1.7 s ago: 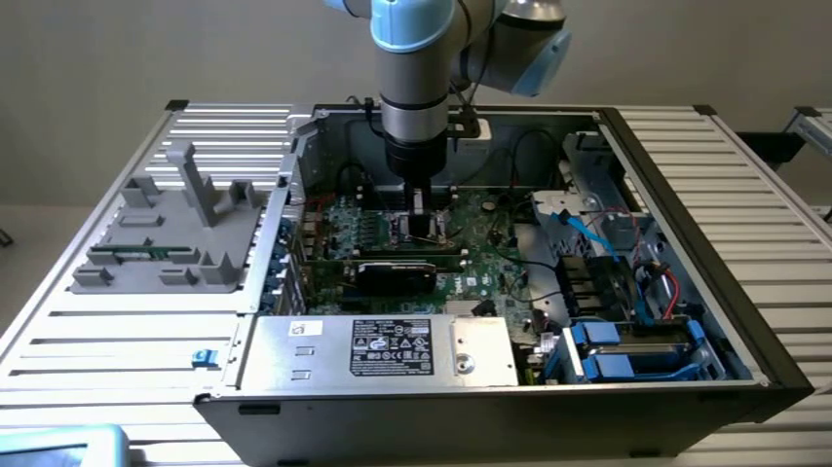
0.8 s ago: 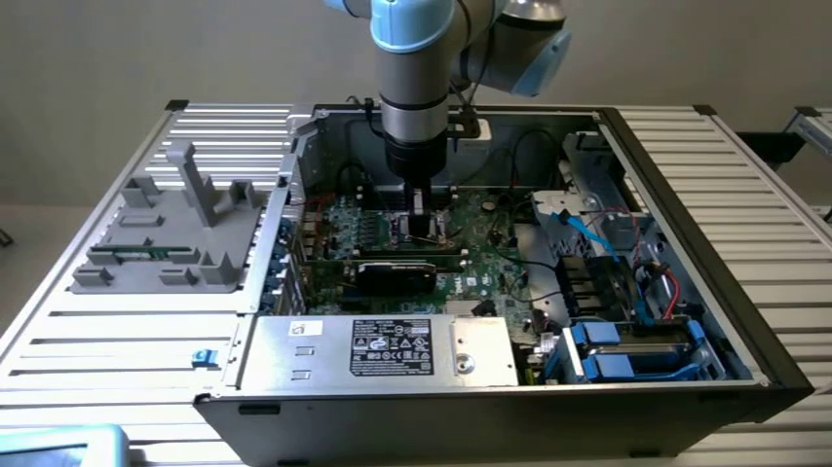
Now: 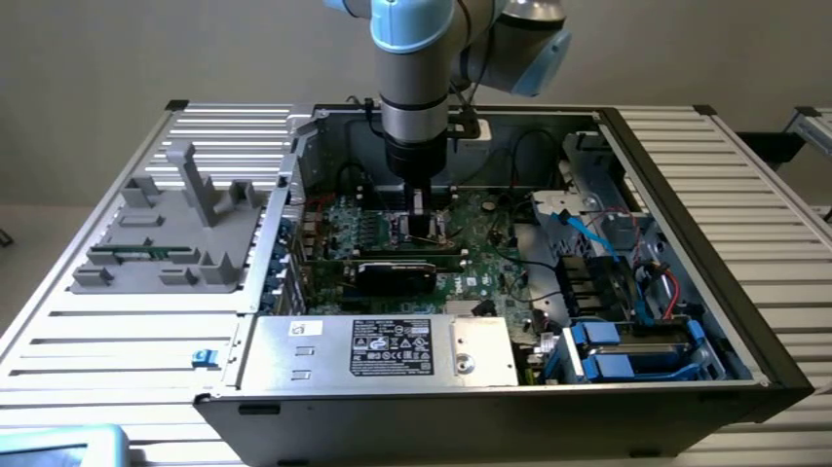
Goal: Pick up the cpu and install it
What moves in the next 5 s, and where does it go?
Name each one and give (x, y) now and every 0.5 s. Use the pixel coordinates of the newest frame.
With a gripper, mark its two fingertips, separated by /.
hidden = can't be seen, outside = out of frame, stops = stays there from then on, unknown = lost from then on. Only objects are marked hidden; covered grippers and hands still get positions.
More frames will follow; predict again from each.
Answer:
gripper: (419, 240)/(418, 218) (419, 240)/(418, 218) (419, 240)/(418, 218) (419, 240)/(418, 218) (419, 240)/(418, 217) (419, 241)/(418, 214) (419, 235)/(418, 208) (420, 224)/(418, 197) (420, 218)/(419, 191) (421, 209)/(420, 182) (421, 203)/(420, 176)

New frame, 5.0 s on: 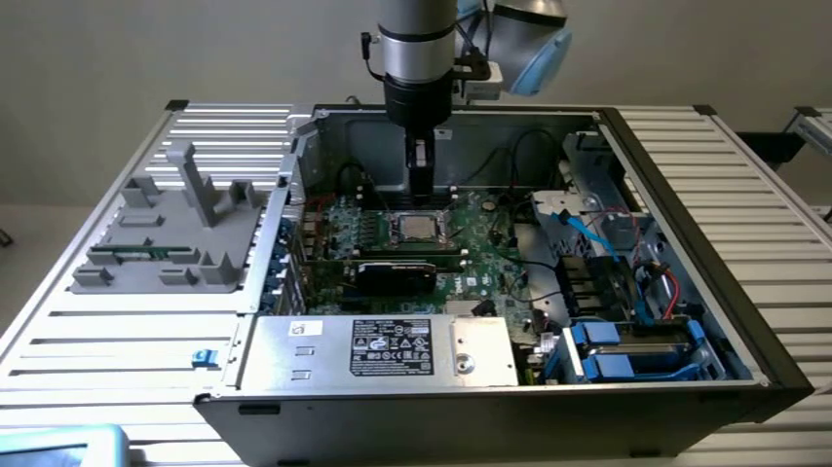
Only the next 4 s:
gripper: (421, 203)/(420, 176) (421, 203)/(420, 176) (421, 203)/(420, 176) (421, 203)/(420, 177) (421, 199)/(420, 183) (421, 193)/(421, 189) (425, 191)/(425, 191) (440, 191)/(440, 191) (455, 191)/(455, 191)

